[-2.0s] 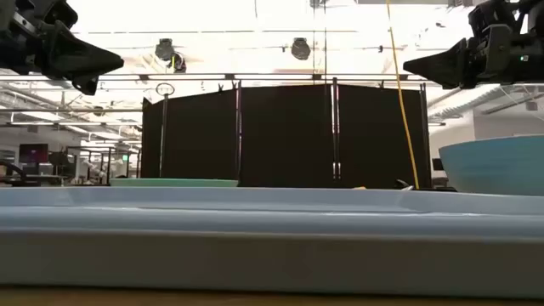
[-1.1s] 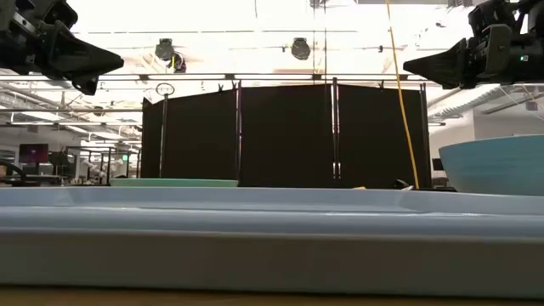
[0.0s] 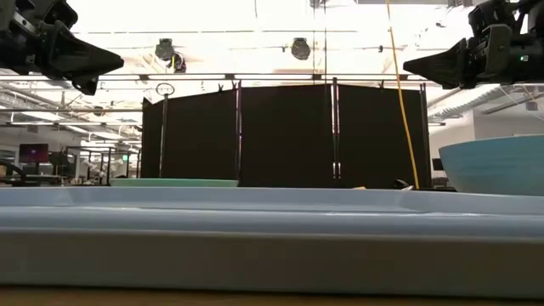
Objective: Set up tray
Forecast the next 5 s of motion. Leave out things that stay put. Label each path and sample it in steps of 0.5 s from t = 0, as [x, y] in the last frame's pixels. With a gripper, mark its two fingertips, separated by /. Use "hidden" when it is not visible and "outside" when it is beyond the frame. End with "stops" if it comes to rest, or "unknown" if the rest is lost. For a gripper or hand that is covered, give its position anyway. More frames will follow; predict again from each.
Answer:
green plate: [173, 187] [173, 187] [173, 187] [173, 187] [173, 187] [173, 187] [173, 187] [173, 187] [173, 187] [173, 187] [189, 185]
robot's left gripper: [124, 62]/[121, 58] [124, 62]/[121, 58] [124, 62]/[121, 58] [125, 56]/[121, 52] [125, 42]/[122, 38] [125, 41]/[122, 36] stops
robot's right gripper: [403, 83]/[403, 83] [403, 82]/[403, 82] [408, 45]/[408, 45] [405, 42]/[405, 42] [352, 45]/[352, 45] [272, 106]/[271, 105] [226, 131]/[223, 125] [208, 164]/[206, 158] [215, 172]/[213, 167] [215, 182]/[214, 176] [217, 184]/[217, 179]

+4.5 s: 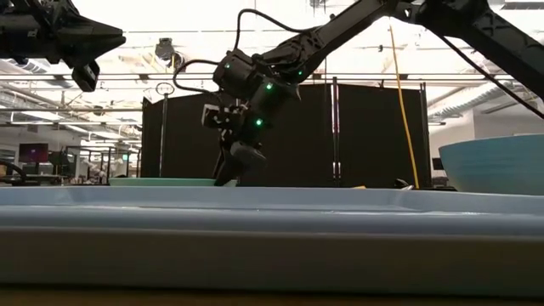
green plate: [173, 187] [189, 185] [205, 183] [221, 181] [218, 156] [214, 137] [211, 140] [222, 132] [223, 119] [211, 136] [200, 152]
robot's left gripper: [126, 39]/[123, 33] [127, 40]/[124, 34] [127, 41]/[124, 35] [127, 41]/[124, 35] [127, 44]/[124, 39] [127, 45]/[125, 39] [127, 46]/[125, 41] [128, 48]/[125, 43] stops
robot's right gripper: [215, 182]/[214, 176] [217, 184]/[217, 179] [214, 190]/[214, 188] [223, 189]/[223, 189] [222, 161]/[222, 161] [226, 128]/[226, 128] [245, 142]/[245, 142] [277, 118]/[277, 118] [316, 112]/[316, 112] [336, 142]/[336, 142] [339, 157]/[339, 157]

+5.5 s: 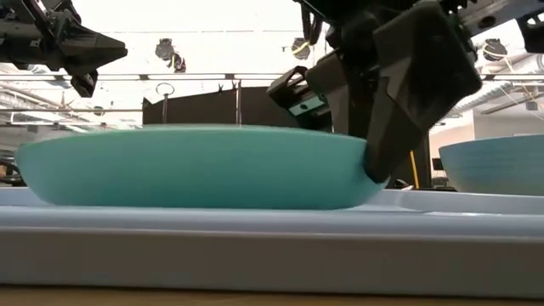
green plate: [202, 168] [202, 182] stops
blue bowl: [507, 168] [507, 168] [507, 168] [507, 168] [507, 168] [510, 169] [516, 169] [516, 169] [495, 173] [439, 138] [342, 87]
robot's left gripper: [128, 51]/[126, 45] [128, 51]/[126, 45] [128, 52]/[126, 47] [128, 53]/[126, 47] [128, 53]/[126, 48] [131, 44]/[130, 39] [131, 36]/[130, 32] [131, 37]/[130, 32] [131, 37]/[130, 32] [132, 40]/[130, 35] [132, 50]/[130, 45]
robot's right gripper: [376, 176]/[358, 179] [362, 153]/[333, 159] [384, 39]/[355, 53] [393, 97]/[384, 99] [427, 122]/[422, 122] [478, 147]/[473, 146] [488, 128]/[483, 129] [533, 156]/[524, 153] [524, 159]/[522, 159] [452, 124]/[452, 124] [360, 65]/[360, 65]

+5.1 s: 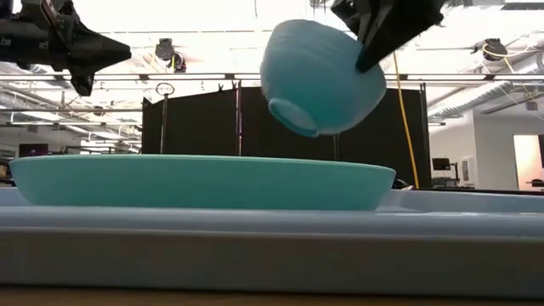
blue bowl: [322, 77] [279, 80] [257, 110] [239, 122] [228, 117] [218, 121] [214, 130] stops
robot's right gripper: [360, 72]/[360, 72] [338, 78]/[338, 78] [333, 107]/[333, 107] [330, 126]/[330, 126] [331, 128]/[331, 128] [322, 132]/[320, 132] [317, 130]/[311, 129] [321, 125]/[315, 124] [318, 120]/[303, 118] [321, 74]/[287, 69] [331, 14]/[308, 18]

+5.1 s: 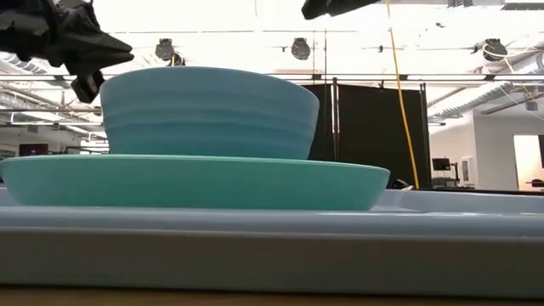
robot's left gripper: [134, 55]/[132, 49] [117, 66]/[113, 62] outside outside outside outside outside outside outside outside outside
robot's right gripper: [329, 7]/[309, 12] outside outside outside outside/[345, 4] outside/[346, 7] stops

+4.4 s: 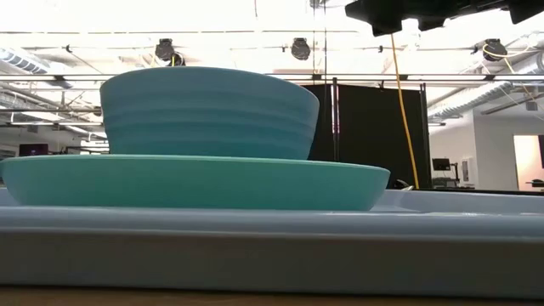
pink cup: hidden hidden hidden [188, 16] [240, 30] [279, 72] [316, 99] [335, 125] [341, 138] [345, 147] [350, 150]
robot's left gripper: outside outside outside [183, 7]/[183, 7] [238, 40]/[238, 40] [280, 73]/[280, 73] [308, 97]/[308, 97] [323, 116]/[324, 116] [334, 129]/[334, 129] [340, 134]/[340, 134] [342, 135]/[343, 134]
robot's right gripper: [361, 1]/[347, 10] [361, 2]/[347, 10] outside/[344, 7] outside outside outside outside outside outside stops

